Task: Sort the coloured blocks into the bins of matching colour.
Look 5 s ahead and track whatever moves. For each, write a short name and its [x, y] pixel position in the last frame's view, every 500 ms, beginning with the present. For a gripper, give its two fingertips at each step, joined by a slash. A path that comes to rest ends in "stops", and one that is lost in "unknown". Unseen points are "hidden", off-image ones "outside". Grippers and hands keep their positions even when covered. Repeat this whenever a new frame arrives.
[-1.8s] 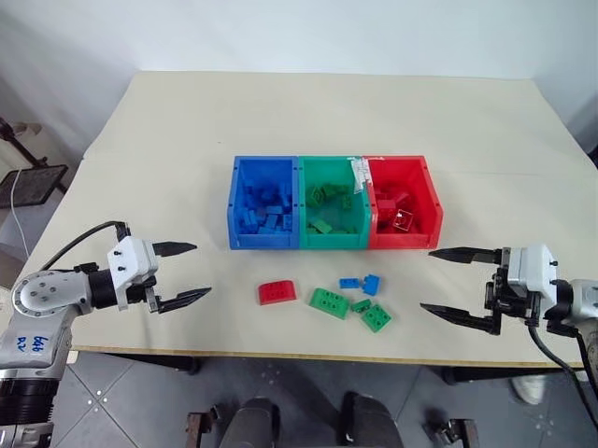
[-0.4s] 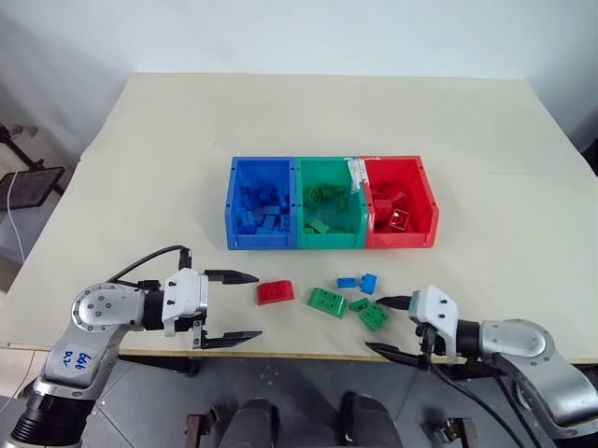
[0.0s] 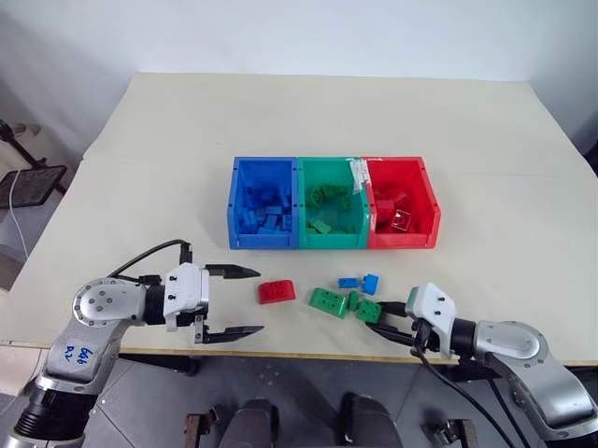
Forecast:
green square block: [368, 311] [354, 226] [342, 201] [336, 217] [338, 217] [334, 217] hidden hidden [330, 217] stops
blue square block: [370, 284] [367, 284] [368, 284] [366, 284] [369, 281] [352, 258] [291, 217] [257, 205] [255, 212] stops
small green block: [353, 301] [351, 301] [352, 301] [350, 300] [352, 301] [349, 300] [345, 301] [346, 301] [347, 301] [347, 301] [342, 289]
small narrow blue block: [349, 283] [346, 283] [347, 283] [345, 282] [347, 282] [342, 283] [337, 283] stops
left gripper: [261, 274]/[264, 327] [228, 252]/[246, 295] [217, 238]/[241, 277] [261, 253]/[273, 301] [273, 260]/[280, 310] [248, 252]/[263, 295] [211, 251]/[235, 288] [220, 249]/[243, 289] [255, 251]/[269, 298] [266, 265]/[271, 315] [246, 268]/[255, 316]
right gripper: [376, 303]/[364, 322] [363, 219]/[347, 237] [372, 196]/[354, 225] [431, 253]/[415, 292] [397, 267]/[388, 295] [356, 249]/[348, 268] [296, 206]/[285, 227] [313, 215]/[302, 249] [370, 258]/[361, 302] [367, 279]/[360, 321] [337, 272]/[331, 300]

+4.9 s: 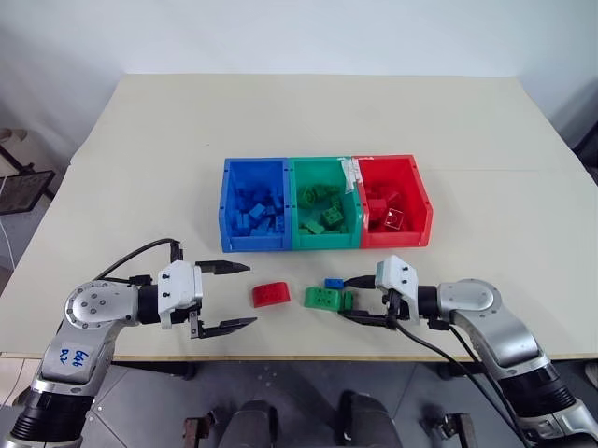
green square block: [333, 217] [331, 217] [330, 217] [328, 217] [326, 217] [328, 217] [330, 217] [328, 217] hidden [320, 217] [327, 217]
blue square block: [258, 211] [256, 211] [255, 212] [253, 212] [252, 213] [253, 212] [255, 212] [251, 213] [246, 214] [238, 213] [245, 211]
small green block: [348, 301] [320, 241] [304, 187] [309, 189] [315, 192] [317, 192] [318, 192] [317, 192] hidden [307, 191] [316, 192]
small narrow blue block: [334, 283] [332, 283] [330, 283] [329, 283] [327, 283] [329, 283] [328, 285] [306, 266] [261, 209] [253, 214] [261, 214]
large green curved block: [322, 299] [321, 297] [320, 296] [319, 296] [318, 296] [317, 295] [312, 303] [304, 316] [301, 317] [300, 317] [305, 316]
left gripper: [251, 269]/[258, 318] [226, 266]/[243, 309] [206, 261]/[231, 301] [231, 259]/[249, 303] [256, 257]/[266, 306] [251, 262]/[260, 309] [235, 264]/[249, 310] [222, 262]/[240, 305] [190, 265]/[217, 299] [189, 259]/[214, 294] [239, 270]/[244, 316]
right gripper: [342, 283]/[337, 312] [315, 228]/[308, 253] [301, 177]/[292, 196] [354, 217]/[345, 247] [408, 256]/[399, 298] [378, 264]/[373, 303] [333, 275]/[332, 300] [310, 256]/[308, 270] [268, 191]/[262, 212] [326, 211]/[318, 253] [396, 268]/[392, 321]

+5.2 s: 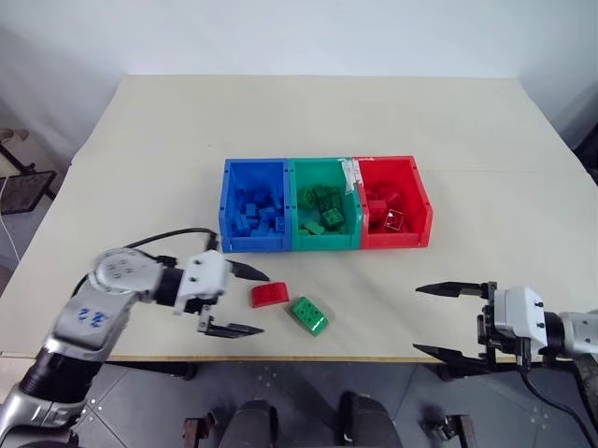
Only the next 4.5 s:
large green curved block: [309, 315] [312, 315] [316, 288] [318, 242] [320, 196] [317, 202] [319, 203] [319, 203] hidden hidden
red curved block: [269, 295] hidden hidden hidden [267, 294] [270, 294] [274, 293] [294, 276] [347, 233] [400, 190]
left gripper: [270, 279]/[264, 330] [311, 291]/[300, 332] [311, 272]/[309, 304] [294, 229]/[305, 264] [278, 185]/[300, 223] [222, 249]/[238, 291] [249, 276]/[257, 316] [294, 263]/[302, 295] [351, 219]/[360, 246] [407, 175]/[419, 198]
right gripper: [415, 289]/[412, 344] [415, 289]/[409, 344] [417, 273]/[405, 324] [420, 246]/[400, 294] [423, 220]/[394, 263] [377, 236]/[366, 286] [387, 255]/[376, 303] [420, 264]/[398, 307] [455, 256]/[417, 290] [490, 248]/[436, 273]

